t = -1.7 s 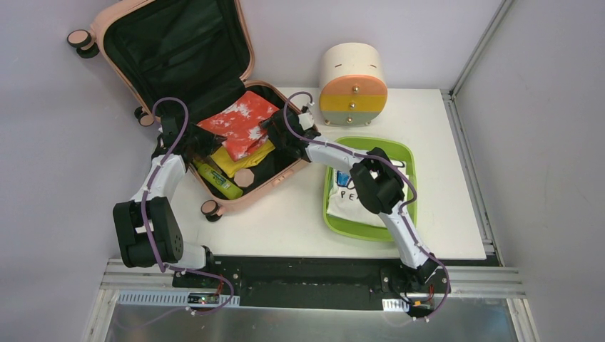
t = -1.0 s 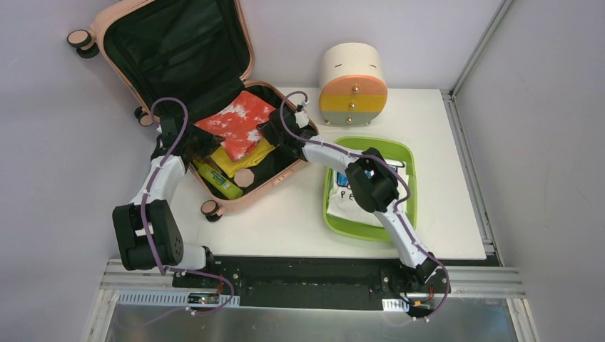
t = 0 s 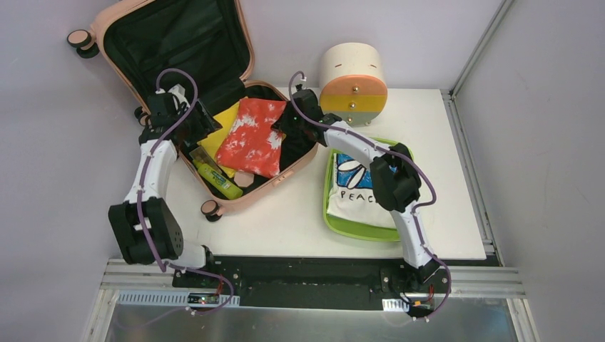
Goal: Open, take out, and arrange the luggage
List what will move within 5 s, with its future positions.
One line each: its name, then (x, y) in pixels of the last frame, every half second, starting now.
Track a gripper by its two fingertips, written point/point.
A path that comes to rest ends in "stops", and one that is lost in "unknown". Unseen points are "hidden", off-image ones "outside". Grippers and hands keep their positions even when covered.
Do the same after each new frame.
red tie-dye cloth: (252, 136) (255, 136) (257, 135) (257, 135) (255, 129) (255, 124) (274, 134) (326, 166) (352, 177) (368, 182) (369, 185)
robot's left gripper: (206, 133)/(220, 125) (216, 136)/(230, 129) (227, 140)/(238, 134) (236, 136)/(236, 136) (232, 129)/(232, 128) (227, 125)/(228, 125) (241, 131)/(242, 131) (292, 164)/(293, 164) (325, 172)/(325, 172) (333, 176)/(334, 176) (335, 184)/(337, 184)
robot's right gripper: (275, 127)/(277, 128) (278, 125)/(279, 126) (277, 125)/(279, 125) (277, 125)/(278, 125) (273, 121)/(275, 122) (274, 109)/(275, 109) (288, 115)/(290, 115) (350, 155)/(352, 155) (380, 165)/(382, 166) (385, 168)/(387, 168) (385, 172)/(388, 172)

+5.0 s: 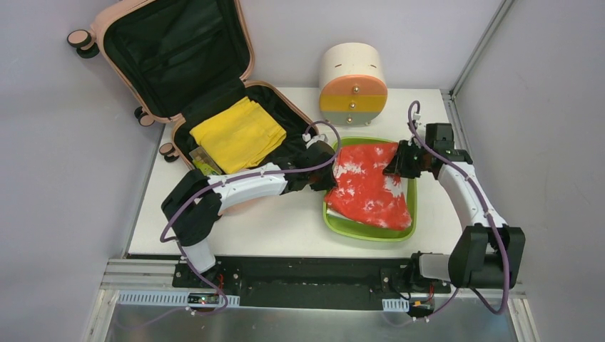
robot's left gripper: (335, 184)/(337, 184) (337, 184)/(342, 183) (336, 175)/(341, 175) (343, 189)/(346, 190) (338, 184)/(342, 185) (272, 155)/(279, 154) (233, 144)/(255, 149) (241, 144)/(259, 156) (245, 148)/(256, 157) (252, 153)/(253, 154) (251, 149)/(251, 149)
robot's right gripper: (385, 172)/(388, 173) (393, 173)/(405, 177) (398, 165)/(405, 168) (393, 169)/(399, 172) (401, 166)/(405, 170) (407, 211)/(408, 212) (410, 183)/(416, 196) (398, 159)/(408, 172) (393, 151)/(403, 163) (383, 151)/(394, 163) (339, 132)/(352, 147)

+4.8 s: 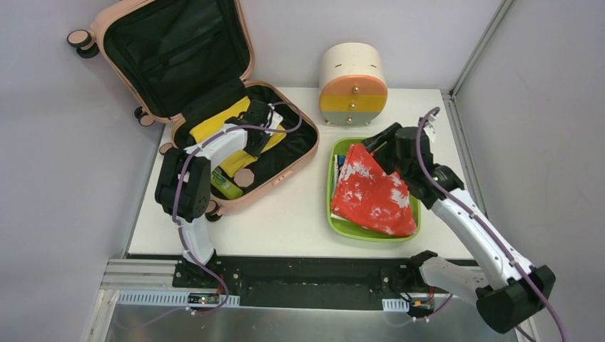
yellow folded cloth: (238, 136) (239, 136) (241, 136) (242, 136) (240, 136) (238, 137) (236, 138) (237, 132) (253, 128) (280, 142) (301, 148)
robot's left gripper: (252, 152)/(252, 152) (251, 146)/(252, 146) (248, 141)/(249, 141) (249, 140)/(249, 140) (249, 140)/(249, 140) (249, 139)/(250, 139) (238, 129)/(251, 132) (209, 123)/(224, 121) (200, 128)/(217, 124) (206, 132)/(222, 129) (226, 138)/(242, 134)
robot's right gripper: (364, 141)/(374, 154) (312, 114)/(324, 130) (283, 109)/(293, 128) (266, 119)/(276, 139) (260, 121)/(269, 142) (257, 122)/(264, 140) (258, 128)/(262, 135) (258, 126)/(259, 127) (273, 115)/(274, 116) (300, 126)/(301, 127) (330, 144)/(331, 146)

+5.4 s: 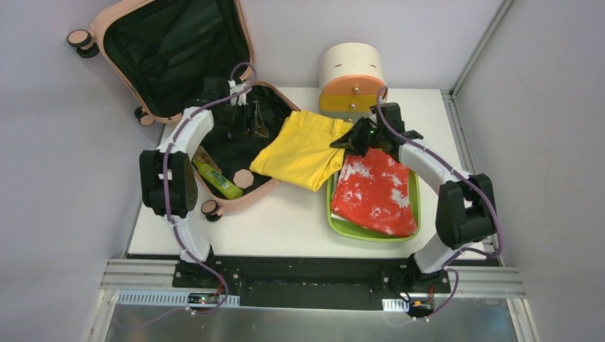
yellow folded cloth: (302, 149) (302, 149) (302, 149) (304, 150) (309, 152) (316, 152) (318, 152) (319, 152) (325, 153) (349, 172) (368, 182)
robot's left gripper: (253, 136)/(268, 133) (266, 143)/(280, 140) (273, 146)/(286, 142) (279, 141)/(280, 141) (279, 139)/(282, 139) (271, 143)/(289, 140) (281, 138)/(298, 134) (292, 135)/(292, 135) (293, 133)/(293, 133) (323, 160)/(324, 160) (346, 168)/(346, 168)
robot's right gripper: (333, 146)/(334, 147) (333, 148)/(334, 149) (334, 148)/(334, 149) (334, 148)/(335, 149) (342, 146)/(343, 147) (349, 147)/(350, 148) (350, 147)/(351, 148) (350, 145)/(351, 146) (354, 138)/(355, 139) (382, 163)/(384, 164) (402, 172)/(404, 173)

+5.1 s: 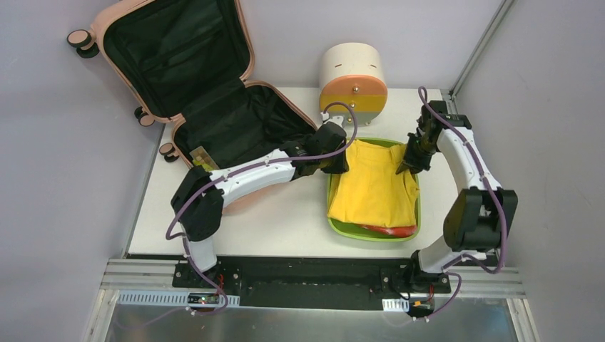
robot's left gripper: (348, 167)/(348, 167) (348, 168)/(349, 168) (343, 160)/(353, 161) (346, 191)/(349, 192) (343, 188)/(349, 190) (299, 172)/(311, 177) (265, 181)/(279, 188) (248, 187)/(263, 193) (248, 198)/(262, 204) (257, 196)/(269, 201) (251, 201)/(264, 207)
robot's right gripper: (401, 173)/(403, 174) (402, 173)/(404, 174) (405, 165)/(421, 173) (405, 184)/(409, 187) (405, 173)/(411, 178) (357, 139)/(359, 141) (346, 145)/(348, 147) (364, 152)/(371, 161) (394, 202)/(397, 217) (367, 182)/(377, 192) (325, 173)/(336, 176)

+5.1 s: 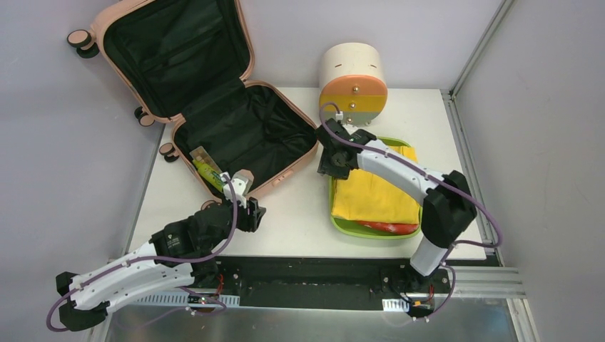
red tie-dye cloth: (377, 188) (393, 190) (410, 192) (433, 191) (447, 190) stops
yellow folded cloth: (378, 183) (394, 185) (410, 188) (434, 185) (447, 185) stops
green plastic tray: (376, 187) (392, 189) (408, 191) (429, 190) (443, 190) stops
orange organizer drawer: (354, 85) (354, 85) (354, 85) (354, 85) (354, 85) (354, 85) (354, 85) (354, 85) (354, 89) (354, 94) (354, 100)
robot's left gripper: (251, 201)/(264, 207) (250, 204)/(263, 210) (250, 203)/(264, 210) (251, 202)/(265, 209) (251, 201)/(266, 208) (252, 189)/(270, 197) (229, 180)/(250, 182) (236, 186)/(255, 190) (240, 191)/(258, 195) (239, 192)/(258, 196) (231, 188)/(250, 189)
robot's right gripper: (324, 173)/(335, 176) (331, 177)/(333, 177) (360, 181)/(362, 181) (384, 184)/(385, 184) (397, 183)/(398, 183) (384, 156)/(401, 159) (361, 114)/(371, 120) (354, 90)/(364, 95) (353, 88)/(359, 92) (354, 95)/(358, 97) (354, 106)/(360, 109)

